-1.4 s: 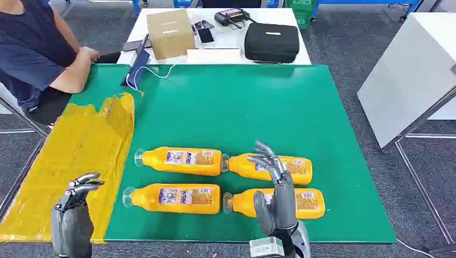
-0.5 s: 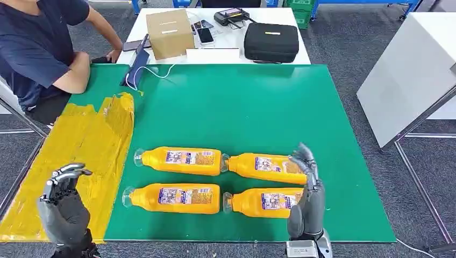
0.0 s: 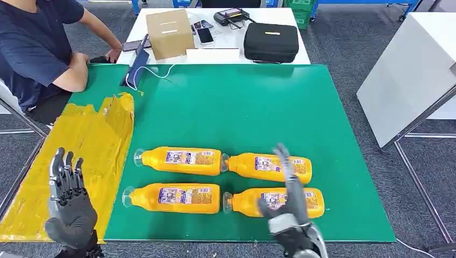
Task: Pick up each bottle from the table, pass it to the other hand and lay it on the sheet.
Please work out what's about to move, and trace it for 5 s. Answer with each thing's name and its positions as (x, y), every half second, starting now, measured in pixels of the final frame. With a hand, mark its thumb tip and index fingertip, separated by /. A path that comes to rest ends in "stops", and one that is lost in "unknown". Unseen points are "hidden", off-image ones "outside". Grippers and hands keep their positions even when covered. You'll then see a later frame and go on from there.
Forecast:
orange juice bottle: (173, 198) (173, 198) (173, 198) (173, 198) (173, 198) (175, 197) (162, 197) (158, 187) (169, 169) (164, 172) (142, 186)
left robot hand: (50, 225)/(61, 149) (59, 220)/(69, 147) (69, 214)/(78, 145) (74, 211)/(83, 143) (71, 212)/(81, 146) (58, 216)/(70, 152) (38, 220)/(40, 164) (48, 220)/(46, 175) (105, 218)/(100, 183) (127, 222)/(117, 185) (142, 223)/(130, 187)
right robot hand: (259, 200)/(275, 150) (228, 207)/(233, 158) (197, 215)/(191, 166) (178, 220)/(165, 171) (182, 220)/(172, 183) (187, 216)/(174, 184) (182, 217)/(169, 183) (176, 214)/(173, 172) (172, 207)/(187, 153) (170, 209)/(181, 156) (161, 220)/(162, 170)

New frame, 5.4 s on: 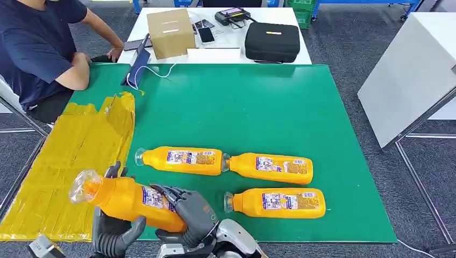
orange juice bottle: (132, 202) (128, 205) (125, 210) (125, 211) (117, 205) (108, 197) (98, 189) (102, 189) (105, 189) (106, 190) (94, 198)
left robot hand: (143, 217)/(127, 168) (145, 218)/(123, 170) (142, 222)/(131, 185) (141, 222)/(131, 185) (135, 217)/(123, 179) (129, 210)/(112, 171) (123, 202)/(101, 162) (126, 201)/(106, 162) (130, 199)/(111, 161) (130, 199)/(115, 162) (120, 205)/(111, 168)
right robot hand: (157, 232)/(150, 185) (154, 234)/(145, 188) (152, 238)/(141, 192) (152, 238)/(141, 192) (163, 237)/(154, 188) (175, 235)/(170, 183) (188, 233)/(186, 177) (190, 232)/(189, 176) (192, 232)/(192, 175) (193, 230)/(193, 174) (192, 227)/(191, 171)

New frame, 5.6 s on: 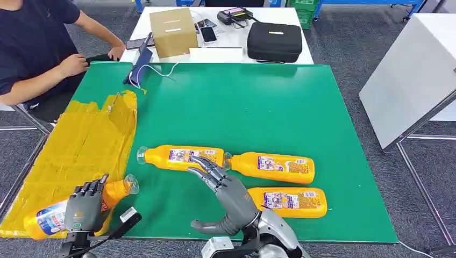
orange juice bottle: (80, 208) (91, 183) (90, 193) (77, 188) hidden (61, 64) (73, 66) (88, 69) (103, 71) stops
orange juice bottle: (182, 159) (182, 159) (182, 159) (182, 159) (182, 159) (182, 159) (181, 149) (180, 138) (179, 126) (197, 110) (150, 140)
orange juice bottle: (271, 167) (271, 167) (271, 167) (271, 167) (271, 167) (271, 167) (276, 168) (282, 168) (289, 169) stops
left robot hand: (108, 212)/(107, 175) (135, 211)/(124, 175) (99, 195)/(76, 160) (56, 179)/(57, 131) (48, 173)/(55, 121) (46, 171)/(53, 118) (46, 173)/(55, 121) (47, 175)/(58, 125) (48, 178)/(61, 130) (64, 183)/(72, 139) (108, 190)/(112, 151)
right robot hand: (192, 224)/(188, 168) (190, 220)/(186, 164) (195, 207)/(192, 155) (205, 162)/(204, 122) (206, 151)/(203, 118) (190, 170)/(185, 141) (190, 169)/(187, 139) (194, 161)/(196, 130) (199, 154)/(204, 121) (198, 147)/(219, 110) (172, 171)/(178, 128)
human hand on the left: (83, 55)/(88, 64) (83, 54)/(88, 63) (76, 133)/(60, 153) (55, 167)/(40, 194) outside (73, 84)/(85, 98) (68, 63)/(74, 72) (62, 36)/(61, 39) (55, 10)/(47, 7) (50, 6)/(38, 0) (56, 6)/(46, 0)

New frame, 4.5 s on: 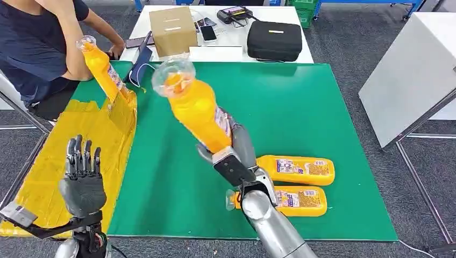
orange juice bottle: (197, 110) (150, 140) (145, 143) (115, 180) (114, 187) (112, 199) (110, 205) (110, 203) (112, 200) (79, 192) (75, 202)
left robot hand: (64, 183)/(72, 139) (108, 190)/(112, 151) (123, 193)/(116, 153) (128, 208)/(127, 157) (129, 213)/(126, 162) (134, 215)/(131, 165) (135, 218)/(134, 178) (136, 215)/(133, 185) (137, 209)/(130, 183) (105, 203)/(89, 172) (105, 206)/(95, 177)
right robot hand: (198, 147)/(219, 110) (172, 171)/(178, 128) (170, 175)/(173, 132) (151, 204)/(146, 162) (146, 210)/(141, 168) (144, 219)/(133, 176) (142, 223)/(132, 180) (146, 225)/(137, 179) (153, 228)/(142, 176) (173, 230)/(175, 171) (218, 228)/(217, 164)
human hand on the left: (50, 6)/(38, 0) (56, 6)/(46, 0) (54, 6)/(44, 0) (54, 6)/(44, 0) (61, 6)/(50, 0) (89, 32)/(91, 36) (105, 45)/(113, 53) (108, 47)/(117, 56) stops

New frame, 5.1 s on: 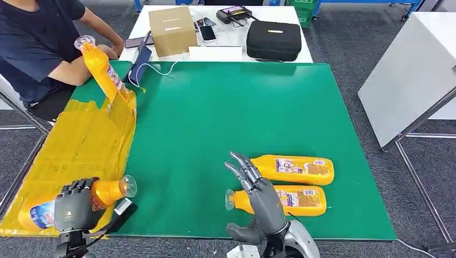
orange juice bottle: (76, 205) (90, 202) (104, 199) (119, 196) (120, 193) (121, 190) (122, 187) (83, 156) (44, 125) (6, 93) (79, 71)
left robot hand: (107, 207)/(99, 179) (120, 208)/(112, 176) (133, 210)/(125, 173) (146, 212)/(138, 170) (98, 218)/(96, 168) (50, 224)/(54, 167) (1, 229)/(11, 165) (1, 227)/(13, 163) (0, 224)/(15, 162) (0, 221)/(17, 160) (3, 211)/(28, 155)
right robot hand: (228, 227)/(225, 163) (228, 226)/(225, 163) (228, 225)/(225, 163) (228, 225)/(224, 162) (251, 223)/(245, 176) (275, 222)/(265, 189) (298, 221)/(285, 202) (301, 222)/(295, 195) (304, 224)/(304, 188) (308, 225)/(314, 181) (278, 222)/(276, 180)
human hand on the left: (108, 47)/(116, 56) (109, 47)/(117, 56) (109, 48)/(117, 56) (109, 48)/(118, 56) (101, 63)/(108, 72) (93, 78)/(98, 88) (85, 93)/(88, 104) (59, 89)/(66, 107) (32, 86)/(43, 110) (6, 83)/(20, 113) (85, 88)/(97, 102)

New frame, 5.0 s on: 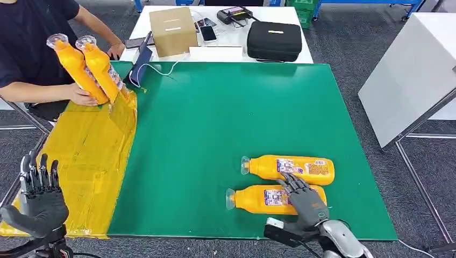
orange juice bottle: (79, 71) (88, 74) (90, 75) (88, 74) stops
orange juice bottle: (279, 200) (279, 199) (285, 199) (264, 184) (242, 170) (228, 157) (205, 148) (176, 153) (145, 166) (119, 188) (110, 209)
left robot hand: (3, 211)/(28, 155) (11, 201)/(36, 149) (15, 196)/(41, 148) (30, 202)/(54, 150) (46, 207)/(67, 153) (72, 208)/(72, 156) (110, 210)/(111, 162) (128, 213)/(127, 168) (133, 217)/(127, 174) (132, 221)/(123, 171) (131, 221)/(127, 172)
right robot hand: (278, 222)/(276, 180) (279, 216)/(269, 183) (285, 216)/(274, 185) (264, 204)/(261, 170) (242, 192)/(248, 155) (227, 180)/(238, 143) (207, 175)/(217, 135) (185, 180)/(191, 140) (161, 192)/(161, 153) (140, 211)/(133, 171) (135, 228)/(124, 189)
human hand on the left: (85, 88)/(97, 102) (66, 51)/(61, 47) (107, 36)/(114, 44) (107, 42)/(115, 50) (108, 49)/(116, 55) stops

